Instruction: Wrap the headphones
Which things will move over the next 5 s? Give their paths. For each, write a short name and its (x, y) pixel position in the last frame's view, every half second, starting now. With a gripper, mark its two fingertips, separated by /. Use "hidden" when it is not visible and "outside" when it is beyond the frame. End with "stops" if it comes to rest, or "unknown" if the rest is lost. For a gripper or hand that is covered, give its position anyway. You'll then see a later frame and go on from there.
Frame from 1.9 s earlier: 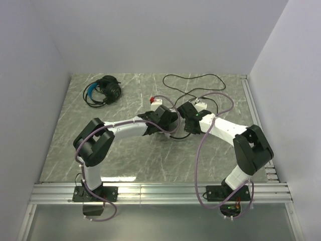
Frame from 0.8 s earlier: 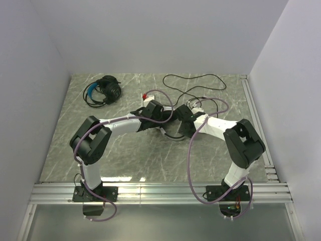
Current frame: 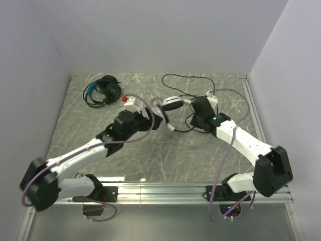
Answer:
white and black wired headphones: (177, 113) (187, 114) (197, 99) (197, 89) (193, 89) (191, 93) (194, 89) (206, 79) (210, 78) (215, 78) (231, 74)
left gripper: (161, 117)/(160, 123) (156, 105)/(153, 107) (152, 99)/(150, 102) (161, 92)/(169, 103) (170, 87)/(178, 101) (176, 83)/(181, 96) (185, 89)/(188, 98) (195, 111)/(196, 115) (199, 123)/(199, 128) (203, 134)/(203, 141) (203, 108)/(205, 123)
right gripper: (192, 122)/(195, 126) (204, 123)/(207, 126) (216, 107)/(219, 112) (212, 97)/(216, 102) (207, 99)/(210, 103) (201, 103)/(204, 106) (202, 100)/(205, 104) (215, 93)/(217, 98) (221, 93)/(221, 100) (227, 93)/(226, 101) (236, 87)/(239, 95)

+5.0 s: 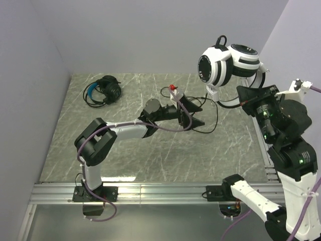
white and black wired headphones: (231, 74) (222, 75) (217, 75) (218, 76) (216, 84) (212, 87) (210, 86) (211, 80) (212, 78) (220, 83) (212, 84)
left gripper: (202, 109)/(205, 124) (215, 110)/(215, 124) (220, 124)/(219, 135) (219, 142)/(218, 147) (211, 156)/(209, 158) (202, 166)/(200, 170) (200, 168)/(199, 174) (198, 172)/(197, 178) (191, 156)/(187, 161) (174, 111)/(171, 117) (178, 113)/(183, 120)
right gripper: (237, 87)/(239, 94) (228, 88)/(231, 95) (225, 90)/(227, 97) (230, 92)/(229, 100) (230, 99)/(229, 105) (228, 101)/(227, 106) (226, 99)/(225, 104) (226, 95)/(225, 100) (227, 94)/(225, 100) (232, 95)/(232, 103) (225, 96)/(226, 103)

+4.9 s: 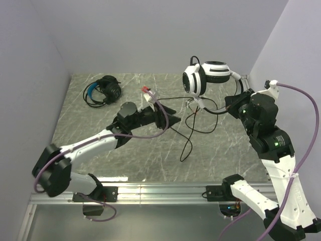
white and black wired headphones: (212, 85) (211, 81) (207, 79) (206, 77) (209, 73) (212, 72) (212, 76) (199, 94) (180, 114) (171, 132) (172, 136)
left gripper: (176, 111)/(181, 119) (191, 123)/(193, 127) (205, 131)/(205, 135) (212, 133)/(212, 136) (211, 134)/(211, 138) (203, 145)/(202, 148) (201, 157)/(200, 159) (191, 147)/(190, 150) (179, 131)/(176, 134) (172, 120)/(169, 124) (166, 115)/(164, 118)
right gripper: (225, 97)/(226, 104) (223, 92)/(225, 99) (220, 91)/(222, 97) (219, 90)/(221, 96) (221, 87)/(223, 93) (224, 87)/(224, 94) (224, 93)/(224, 98) (212, 104)/(212, 109) (191, 119)/(193, 123) (189, 134)/(192, 138) (192, 137)/(194, 141)

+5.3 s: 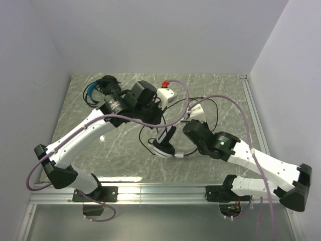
white and black wired headphones: (174, 139) (170, 146) (168, 146) (168, 145) (171, 141) (172, 132) (173, 122) (175, 111) (180, 100) (184, 89) (189, 84)
left gripper: (163, 111)/(161, 114) (166, 112)/(164, 115) (172, 114)/(170, 117) (173, 110)/(172, 113) (178, 109)/(177, 111) (185, 114)/(183, 116) (190, 119)/(189, 122) (194, 125)/(193, 128) (192, 136)/(191, 138) (189, 146)/(188, 148) (188, 153)/(187, 155)
right gripper: (194, 139)/(196, 143) (189, 137)/(193, 143) (186, 136)/(190, 142) (186, 135)/(190, 140) (189, 130)/(193, 135) (191, 121)/(195, 126) (193, 112)/(197, 117) (197, 103)/(201, 108) (204, 95)/(206, 101) (210, 88)/(212, 94) (213, 88)/(214, 93)

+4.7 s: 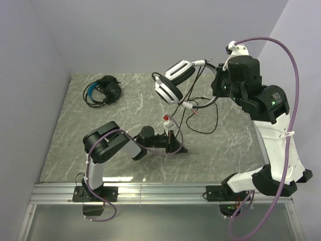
white and black wired headphones: (186, 84) (191, 84) (194, 88) (192, 98) (184, 113) (174, 126) (170, 133) (170, 135) (171, 138) (172, 141) (168, 143)
left gripper: (188, 150)/(187, 152) (188, 155)/(187, 157) (182, 155)/(181, 158) (169, 145)/(168, 147) (161, 126)/(159, 128) (163, 115)/(162, 118) (169, 111)/(168, 114) (172, 108)/(171, 110) (171, 104)/(170, 106) (165, 100)/(164, 102) (173, 103)/(172, 105)
right gripper: (212, 85)/(214, 91) (213, 89)/(215, 95) (210, 96)/(212, 101) (205, 107)/(208, 111) (198, 121)/(201, 125) (190, 133)/(193, 137) (189, 139)/(192, 143) (192, 138)/(196, 142) (193, 138)/(196, 143) (194, 140)/(198, 145) (189, 137)/(193, 142)

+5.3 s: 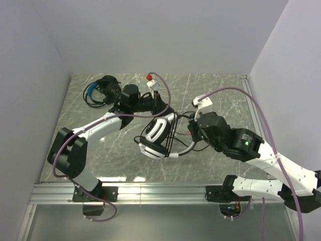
white and black wired headphones: (168, 137) (173, 117) (183, 103) (190, 95) (196, 89) (193, 98) (186, 111) (181, 127) (184, 130) (181, 137) (175, 143)
left gripper: (175, 110)/(173, 113) (178, 121)/(176, 123) (180, 134)/(179, 136) (180, 145)/(179, 147) (180, 153)/(178, 156) (175, 150)/(173, 153) (169, 133)/(168, 136) (163, 110)/(162, 113) (163, 111)/(162, 114) (165, 108)/(163, 111) (169, 103)/(167, 106)
right gripper: (189, 128)/(193, 134) (197, 109)/(201, 115) (206, 101)/(209, 107) (213, 100)/(213, 106) (217, 100)/(216, 106) (211, 108)/(212, 113) (205, 120)/(207, 125) (199, 134)/(202, 139) (205, 134)/(208, 139) (202, 137)/(206, 142) (197, 140)/(201, 145)

